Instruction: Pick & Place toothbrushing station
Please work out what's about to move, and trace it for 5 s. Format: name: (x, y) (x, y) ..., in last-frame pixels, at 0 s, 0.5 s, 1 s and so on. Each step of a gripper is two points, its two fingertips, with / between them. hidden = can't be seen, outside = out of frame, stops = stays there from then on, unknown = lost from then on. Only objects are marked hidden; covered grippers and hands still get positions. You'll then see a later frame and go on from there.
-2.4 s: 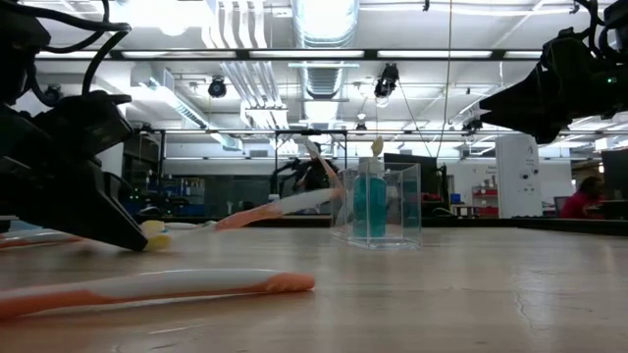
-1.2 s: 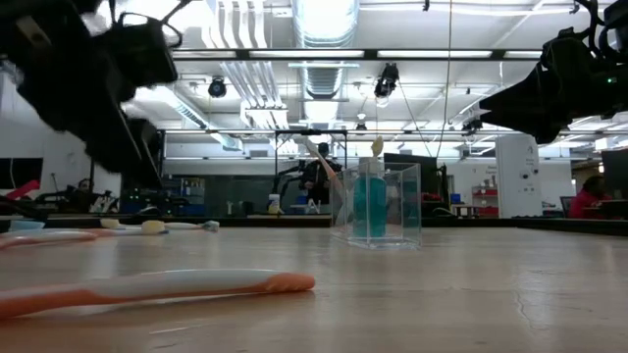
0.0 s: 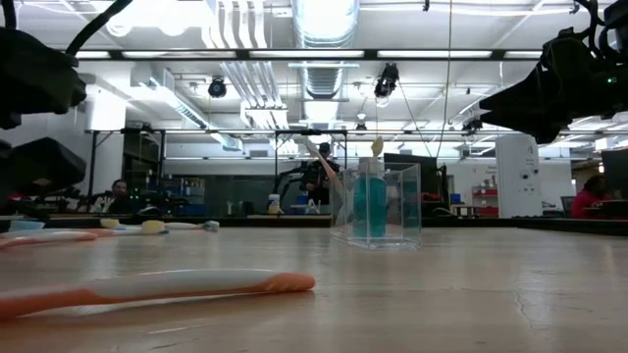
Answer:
orange and white toothbrush: hidden hidden (2, 248) (23, 246) (101, 226) (173, 224) (172, 232) stops
orange and white toothbrush: (37, 238) (37, 238) (37, 238) (43, 239) (69, 240) (88, 237) stops
robot's left gripper: outside outside outside (11, 245)/(7, 245) (166, 206)/(166, 206) (239, 200)/(240, 200) (225, 215)/(225, 215) (217, 222)/(219, 221) (241, 196)/(255, 184) (218, 227)/(233, 219) (233, 233)/(245, 226)

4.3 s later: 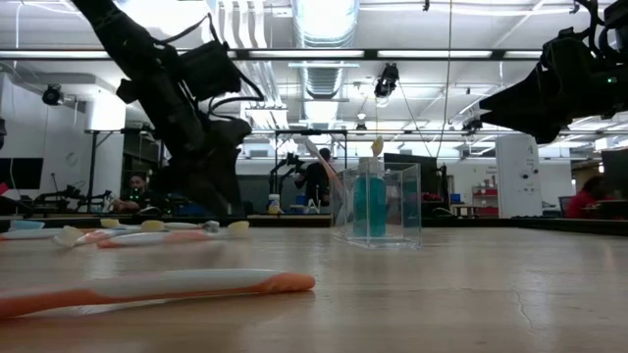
orange and white toothbrush: (173, 236) (173, 236) (173, 234) (172, 225) (234, 159) (284, 101) (329, 91) (341, 119) (345, 152) (363, 178) (368, 183)
robot's left gripper: (221, 213)/(236, 205) (232, 234)/(245, 226) (232, 233)/(239, 230) (237, 227)/(238, 226) (284, 127)/(284, 126) (283, 38)/(283, 38) (322, 28)/(322, 28) (335, 59)/(335, 59) (342, 97)/(343, 96) (343, 102)/(344, 93) (345, 74)/(345, 63)

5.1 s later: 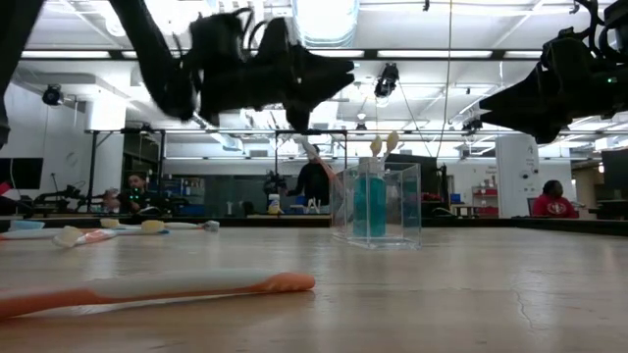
orange and white toothbrush: (88, 237) (88, 237) (88, 237) (88, 237) (88, 237) (88, 237) (102, 232) (139, 198) (193, 144) (214, 134) (219, 169)
robot's left gripper: (349, 73)/(348, 61) (292, 77)/(294, 65) (188, 111)/(195, 98) (97, 178)/(123, 169) (57, 221)/(89, 212) (51, 242)/(85, 234) (59, 249)/(77, 245) (91, 242)/(96, 240) (191, 164)/(194, 161) (206, 149)/(208, 146) (196, 176)/(199, 172)

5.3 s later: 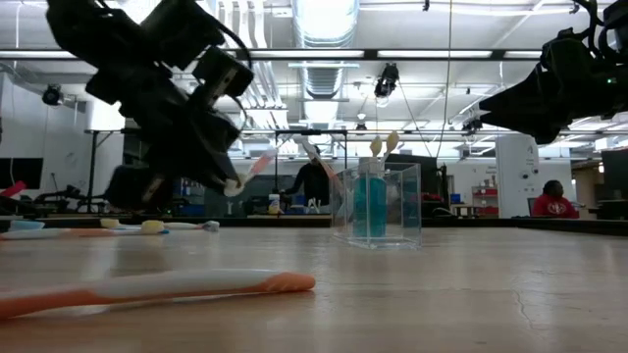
orange and white toothbrush: (251, 172) (249, 194) (247, 217) (244, 234) (241, 239) (241, 239) (243, 239) (243, 239) (248, 238) (254, 237) (255, 237)
robot's left gripper: (227, 190)/(230, 186) (233, 222)/(237, 218) (222, 229)/(234, 219) (209, 231)/(232, 214) (215, 193)/(225, 165) (237, 147)/(206, 148) (228, 196)/(191, 207) (241, 232)/(206, 245) (244, 224)/(213, 237) (245, 199)/(214, 212) (243, 214)/(213, 228)

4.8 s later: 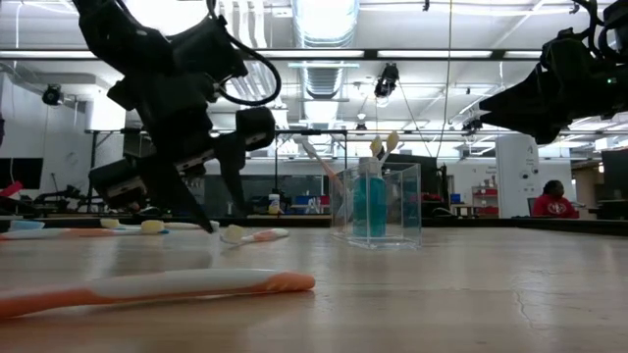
orange and white toothbrush: (255, 237) (255, 237) (256, 237) (245, 236) (233, 236) (240, 218) (258, 188) (277, 159) (296, 77) (323, 62) (339, 86)
robot's left gripper: (239, 210)/(208, 225) (247, 215)/(218, 229) (246, 228)/(216, 241) (237, 232)/(219, 239) (234, 230)/(227, 233) (247, 214)/(246, 214) (259, 200)/(259, 200) (288, 116)/(288, 116) (305, 20)/(305, 20) outside (332, 29)/(332, 29)

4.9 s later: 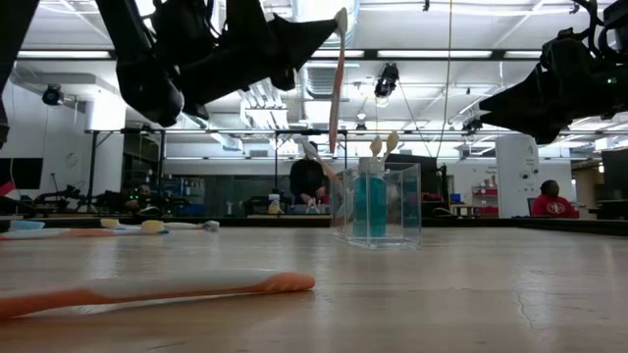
orange and white toothbrush: (339, 80) (341, 108) (341, 112) (347, 93) (350, 125) (354, 140) (358, 155) (361, 171) stops
robot's left gripper: (330, 24)/(330, 24) (338, 50)/(338, 50) (339, 53)/(339, 53) (343, 36)/(343, 36) (351, 67)/(351, 67) (353, 89)/(354, 88) (353, 85)/(353, 80) (345, 28)/(339, 16) (273, 48)/(263, 30) (223, 74)/(203, 57) (206, 64)/(186, 41)

